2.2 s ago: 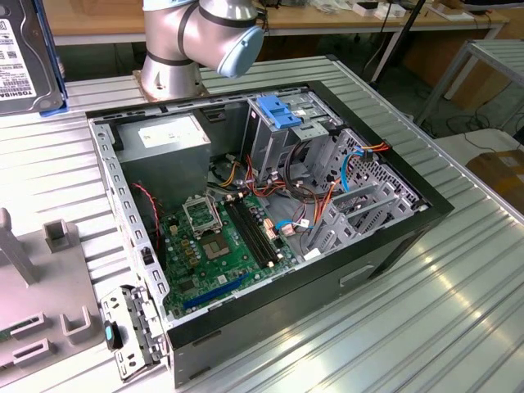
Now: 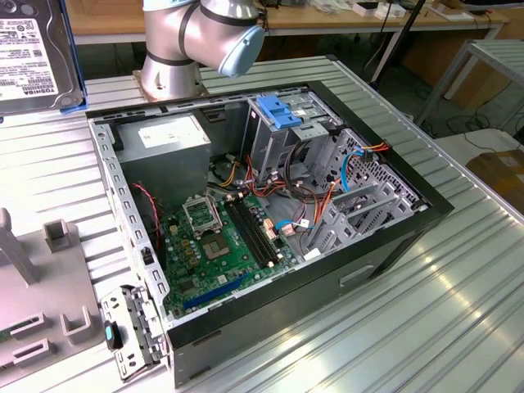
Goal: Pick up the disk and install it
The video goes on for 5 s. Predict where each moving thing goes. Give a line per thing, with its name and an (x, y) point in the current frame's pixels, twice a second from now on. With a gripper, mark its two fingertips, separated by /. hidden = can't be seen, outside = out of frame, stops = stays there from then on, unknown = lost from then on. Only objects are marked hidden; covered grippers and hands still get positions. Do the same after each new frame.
hard disk in blue caddy: (11, 49) (18, 48) (24, 48) (36, 47) (47, 46) (57, 45) (68, 44) (75, 43) (78, 43) (79, 43) (84, 42)
gripper: outside outside outside outside outside/(4, 4) outside/(16, 3) outside/(29, 3) outside/(36, 3) outside/(39, 3) outside/(40, 3) outside/(44, 3)

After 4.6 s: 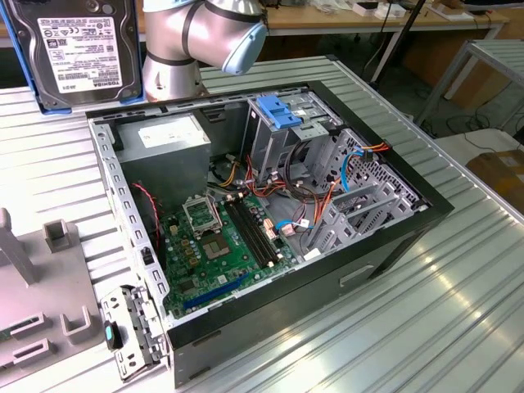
hard disk in blue caddy: (79, 43) (85, 42) (89, 42) (92, 42) (102, 41) (113, 40) (123, 39) (134, 38) (147, 37) (159, 36) (171, 35)
gripper: outside/(41, 3) outside/(46, 3) outside/(54, 3) outside/(56, 3) outside/(58, 3) outside/(61, 3) outside/(86, 2) outside/(108, 2) outside/(125, 2) outside/(141, 2) outside/(154, 2)

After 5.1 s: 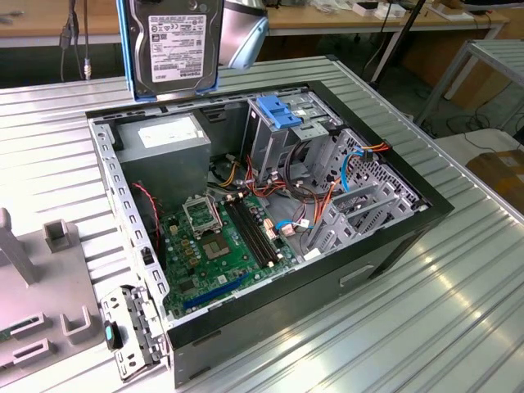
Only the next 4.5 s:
hard disk in blue caddy: (174, 35) (197, 34) (215, 33) (227, 32) (227, 32) (227, 32) (227, 32) (227, 32) (229, 36) (231, 38)
gripper: outside/(157, 2) outside/(184, 1) outside/(202, 1) outside/(215, 1) outside/(215, 1) outside/(215, 1) outside/(215, 1) outside/(215, 1) outside/(216, 2) (217, 3)/(227, 14)

